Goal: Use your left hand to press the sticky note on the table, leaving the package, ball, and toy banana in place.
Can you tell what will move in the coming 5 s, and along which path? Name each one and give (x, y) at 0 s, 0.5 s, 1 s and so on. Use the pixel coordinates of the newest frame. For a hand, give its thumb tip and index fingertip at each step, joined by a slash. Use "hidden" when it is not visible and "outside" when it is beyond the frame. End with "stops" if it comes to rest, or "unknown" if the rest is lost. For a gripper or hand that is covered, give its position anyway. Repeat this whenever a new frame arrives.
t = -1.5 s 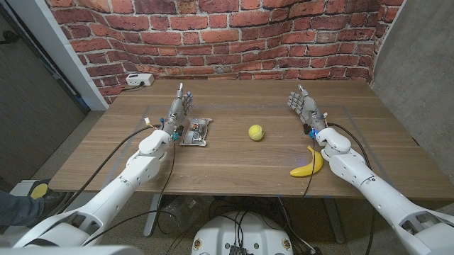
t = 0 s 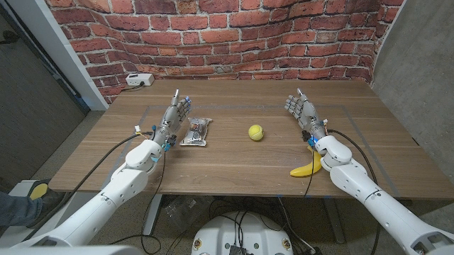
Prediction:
left robot hand: (177, 90)/(188, 98) (173, 94)/(184, 100) (168, 98)/(180, 103) (164, 102)/(175, 106) (162, 106)/(170, 110) (160, 111)/(166, 114) (158, 117)/(161, 119) (156, 124)/(153, 126) (153, 129)/(143, 130) (150, 134)/(131, 136) (150, 136)/(127, 140)

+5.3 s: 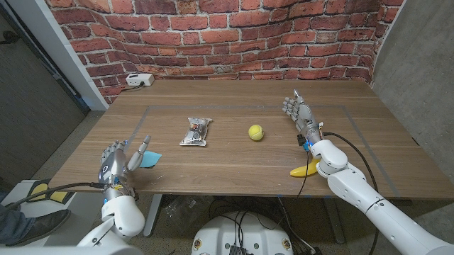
left robot hand: (150, 136)/(126, 142) (149, 135)/(123, 142) (152, 135)/(128, 142) (157, 136)/(132, 141) (162, 138)/(135, 141) (166, 140)/(136, 139) (170, 142)/(134, 137) (171, 143)/(135, 137) (172, 145)/(137, 141) stops

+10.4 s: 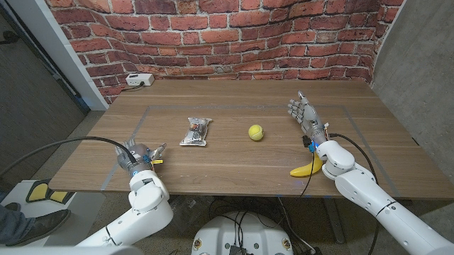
left robot hand: (165, 144)/(133, 139) (169, 142)/(136, 136) (172, 144)/(138, 137) (173, 145)/(140, 139) (174, 147)/(141, 142) (175, 148)/(142, 143) (178, 149)/(146, 144) (186, 149)/(155, 143) (192, 148)/(161, 143) (194, 149)/(164, 143) (190, 139)/(162, 134)

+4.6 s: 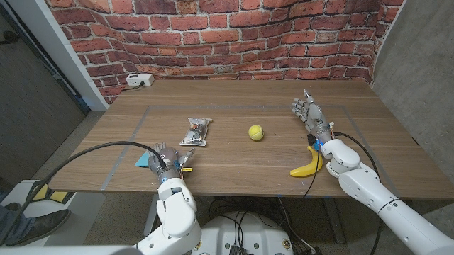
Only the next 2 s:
left robot hand: (195, 149)/(165, 143) (188, 136)/(161, 132) (182, 122)/(158, 119) (179, 108)/(160, 107) (177, 101)/(165, 103)

